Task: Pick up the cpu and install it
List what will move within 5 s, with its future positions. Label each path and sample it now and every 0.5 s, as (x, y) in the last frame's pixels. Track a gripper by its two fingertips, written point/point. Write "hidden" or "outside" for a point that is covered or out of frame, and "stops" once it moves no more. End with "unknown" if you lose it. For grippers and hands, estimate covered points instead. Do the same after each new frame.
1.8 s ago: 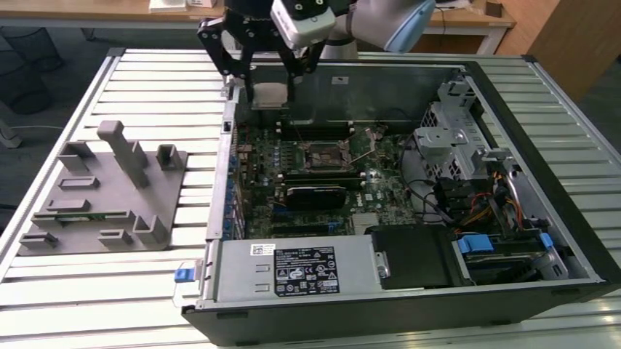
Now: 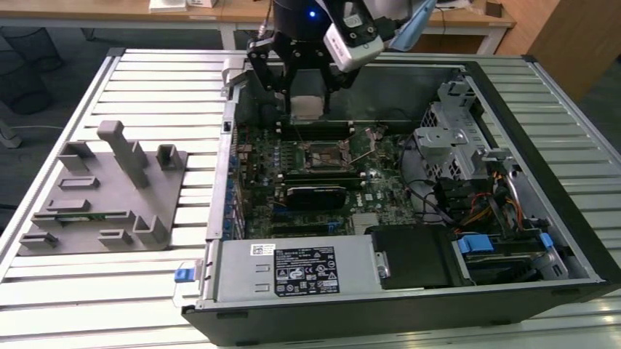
silver CPU chip: (307, 108) (314, 112) (321, 116) (327, 120) (328, 123) (328, 125) (329, 128) stops
gripper: (322, 118)/(291, 119) (329, 122)/(299, 123) (337, 125)/(308, 126) (341, 128)/(312, 130) (342, 131)/(314, 132) (342, 133)/(314, 134) (342, 135)/(315, 136) stops

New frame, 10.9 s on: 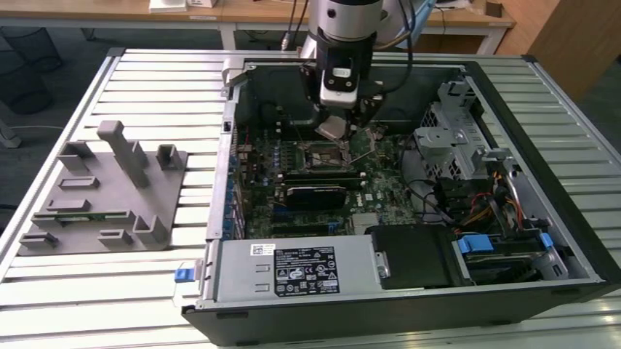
gripper: (346, 142)/(325, 130) (345, 143)/(326, 130) (345, 144)/(327, 130) (344, 145)/(328, 130) (343, 146)/(329, 129) (342, 146)/(330, 130) (341, 147)/(331, 130) (340, 148)/(332, 130) (339, 149)/(332, 131) stops

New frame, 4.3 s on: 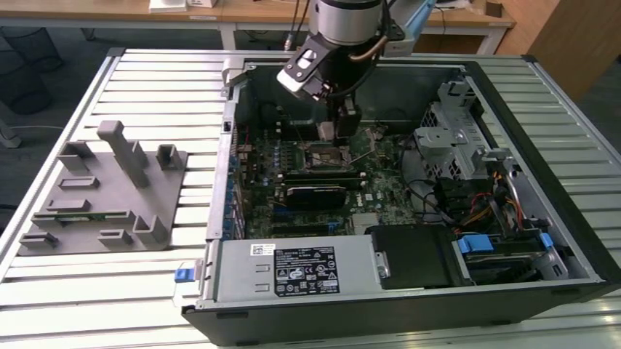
silver CPU chip: (331, 130) (330, 132) (330, 134) (330, 136) (330, 138) (330, 141) (330, 144) (330, 145) stops
gripper: (338, 150)/(333, 131) (337, 151)/(332, 133) (336, 154)/(332, 136) (336, 156)/(331, 138) (336, 156)/(331, 138) (336, 159)/(331, 141) (335, 161)/(331, 144) stops

